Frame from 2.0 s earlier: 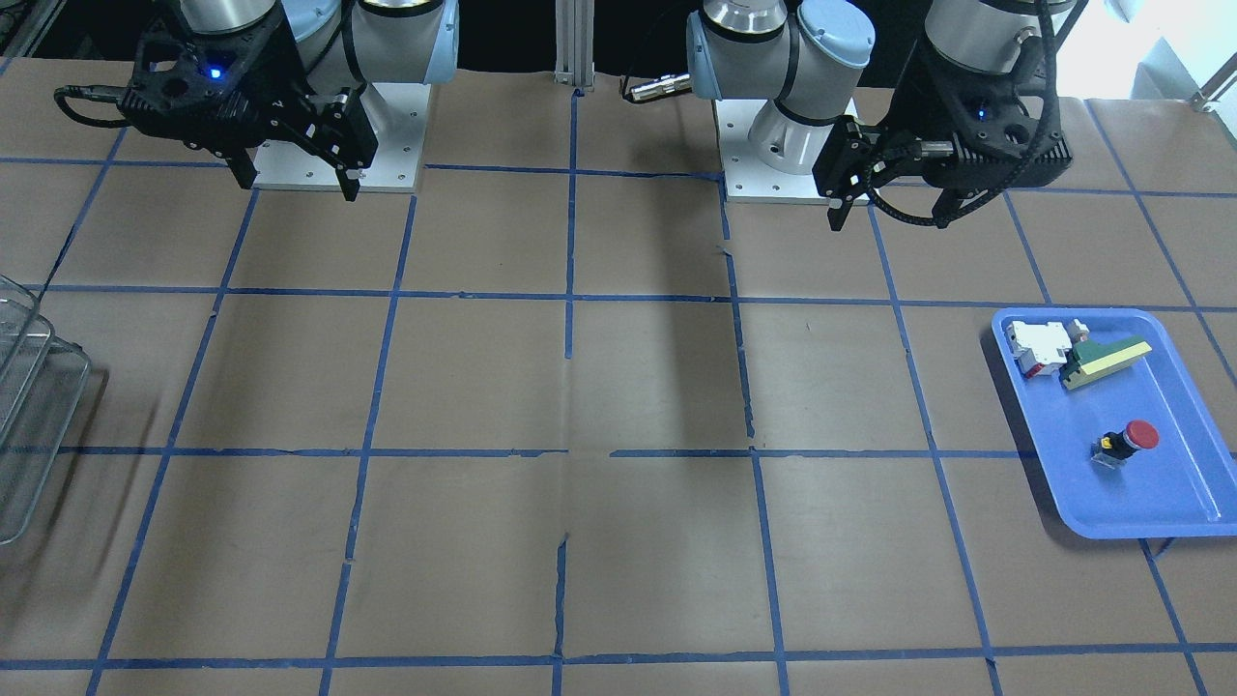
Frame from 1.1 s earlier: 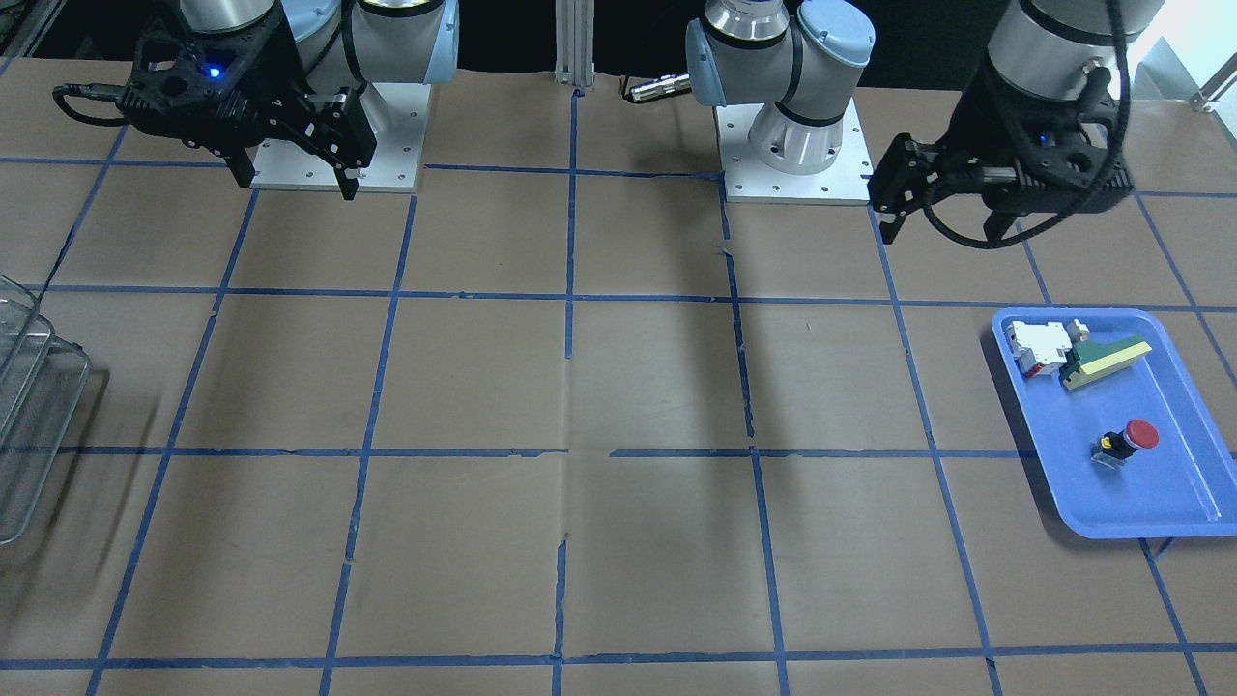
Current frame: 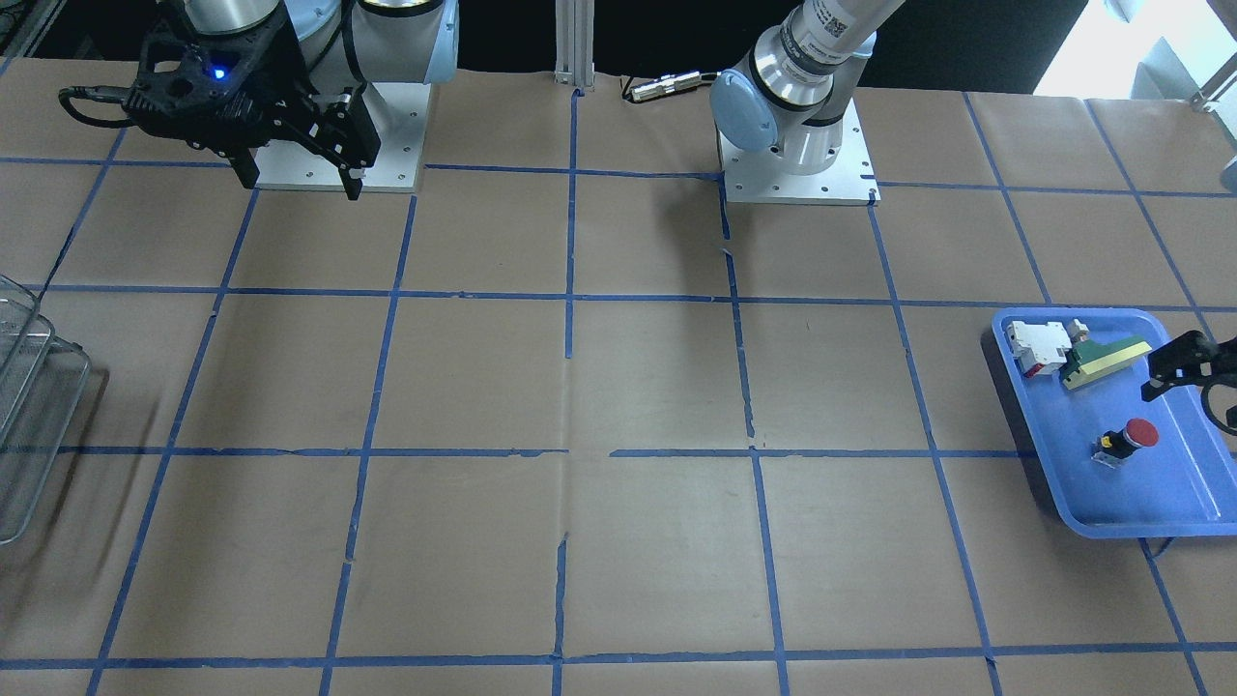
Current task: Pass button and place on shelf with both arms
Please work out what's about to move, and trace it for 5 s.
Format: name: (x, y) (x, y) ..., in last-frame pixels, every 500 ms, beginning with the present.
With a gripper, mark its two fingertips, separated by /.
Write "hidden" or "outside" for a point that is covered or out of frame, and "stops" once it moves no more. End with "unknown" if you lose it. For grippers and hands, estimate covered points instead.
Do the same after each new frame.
red-capped push button: (1125, 443) (1125, 443) (1125, 443) (1116, 429) (1098, 401) (1080, 373) (899, 311) (709, 248) (579, 193) (545, 164) (538, 170)
robot's left gripper: (1220, 419)/(1143, 396) (1196, 461)/(1124, 432) (1176, 459)/(1107, 430) (1156, 452)/(1108, 431) (1157, 439)/(1127, 426) (1098, 382)/(1070, 366) (916, 346)/(896, 324) (700, 279)/(688, 251) (586, 200)/(582, 165) (558, 175)/(557, 138) (550, 199)/(549, 162)
robot's right gripper: (351, 196)/(256, 183) (351, 195)/(257, 183) (349, 196)/(255, 184) (348, 197)/(254, 184) (345, 199)/(250, 186) (319, 220)/(232, 204) (339, 234)/(285, 214) (373, 260)/(360, 214) (384, 250)/(393, 184) (391, 240)/(407, 172) (420, 206)/(437, 141)

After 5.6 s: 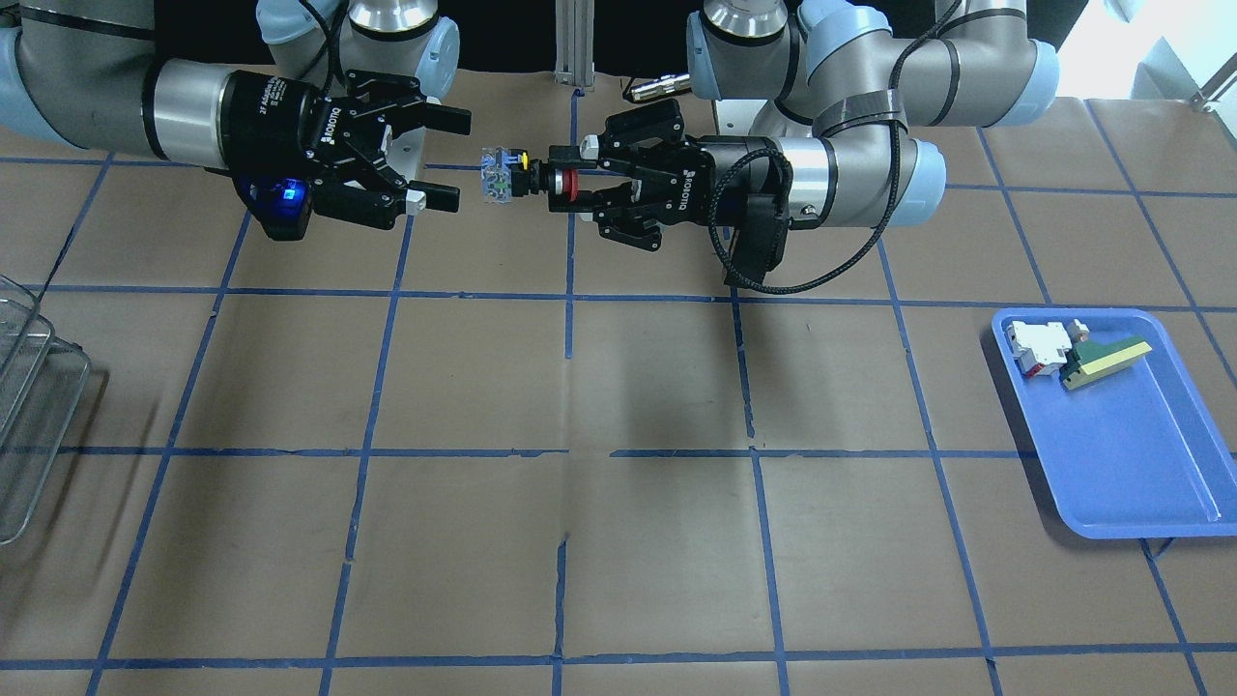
red-capped push button: (530, 178) (530, 178) (530, 178) (530, 178) (530, 178) (530, 174) (525, 170) (479, 174) (433, 178) hidden hidden
robot's left gripper: (544, 195)/(546, 157) (544, 196)/(545, 158) (544, 196)/(546, 159) (544, 196)/(545, 159) (544, 196)/(545, 158) (544, 196)/(545, 158) (544, 197)/(545, 160) (550, 209)/(553, 144) (566, 215)/(567, 131) (642, 294)/(616, 232) (760, 345)/(703, 321)
robot's right gripper: (460, 199)/(471, 127) (473, 203)/(485, 131) (489, 206)/(497, 132) (494, 210)/(500, 137) (508, 201)/(510, 131) (518, 184)/(519, 151) (516, 181)/(516, 151) (514, 180)/(514, 154) (466, 189)/(466, 162) (292, 180)/(289, 158) (59, 199)/(36, 186)

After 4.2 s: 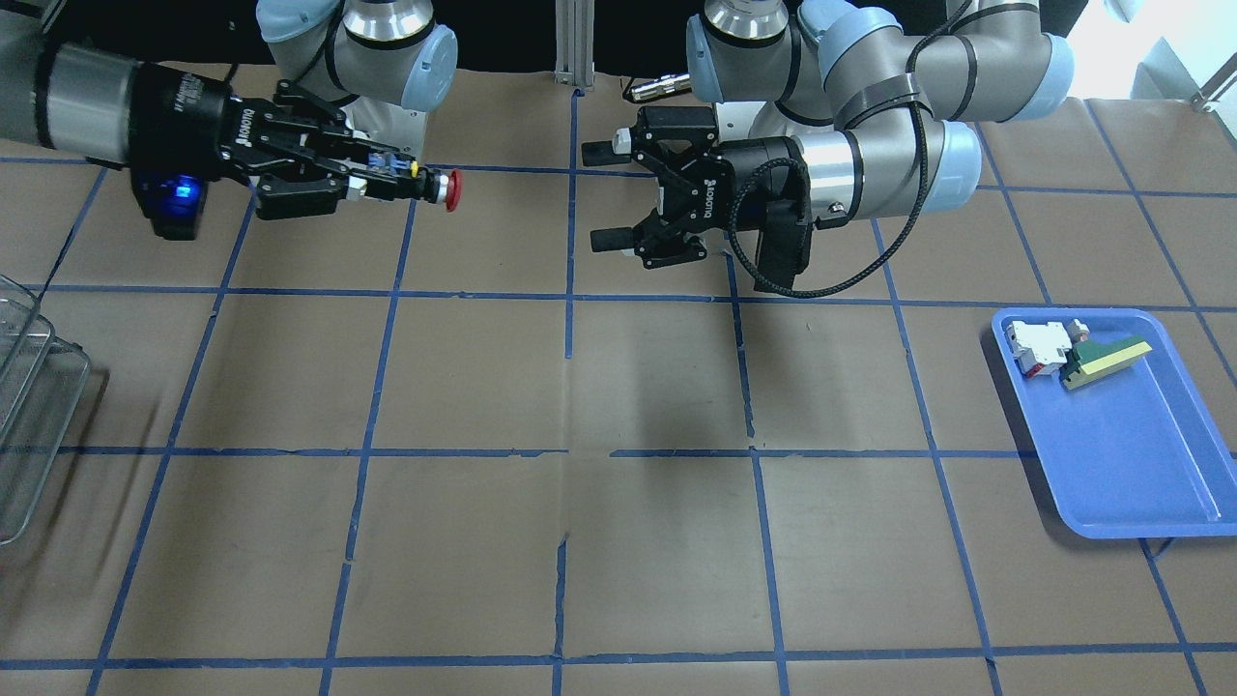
robot's left gripper: (589, 239)/(581, 161) (690, 334)/(648, 289) (812, 322)/(745, 309) (897, 251)/(804, 246) (909, 222)/(812, 221) (922, 219)/(828, 218) (936, 222)/(841, 222) stops
robot's right gripper: (394, 188)/(395, 162) (209, 182)/(199, 165) outside outside outside outside outside outside (243, 194)/(151, 180) (355, 164)/(266, 150) (359, 166)/(269, 154)

